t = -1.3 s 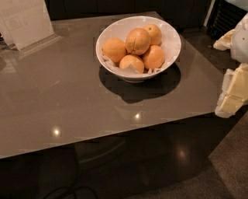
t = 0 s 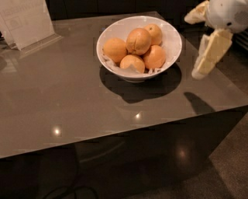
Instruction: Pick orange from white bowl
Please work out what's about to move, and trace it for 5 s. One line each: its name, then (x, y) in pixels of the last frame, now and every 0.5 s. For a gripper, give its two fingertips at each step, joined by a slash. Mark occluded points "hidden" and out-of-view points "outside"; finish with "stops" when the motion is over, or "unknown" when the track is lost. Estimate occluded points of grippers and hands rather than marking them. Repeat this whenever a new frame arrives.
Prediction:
robot gripper: (196, 76)/(185, 19) (186, 67)/(175, 13) (177, 58)/(166, 6) (165, 52)/(153, 5) (151, 55)/(137, 14) (147, 54)/(136, 13) (143, 57)/(133, 18) (137, 61)/(130, 26) (134, 59)/(128, 31) (133, 56)/(129, 31) (136, 53)/(132, 29)

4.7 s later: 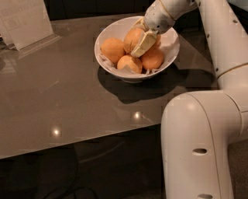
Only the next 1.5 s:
orange with creased peel: (136, 41) (139, 38) (142, 35) (144, 33)
robot gripper: (133, 55)/(130, 31) (137, 52)/(133, 28) (141, 50)/(137, 25) (143, 49)/(139, 23)

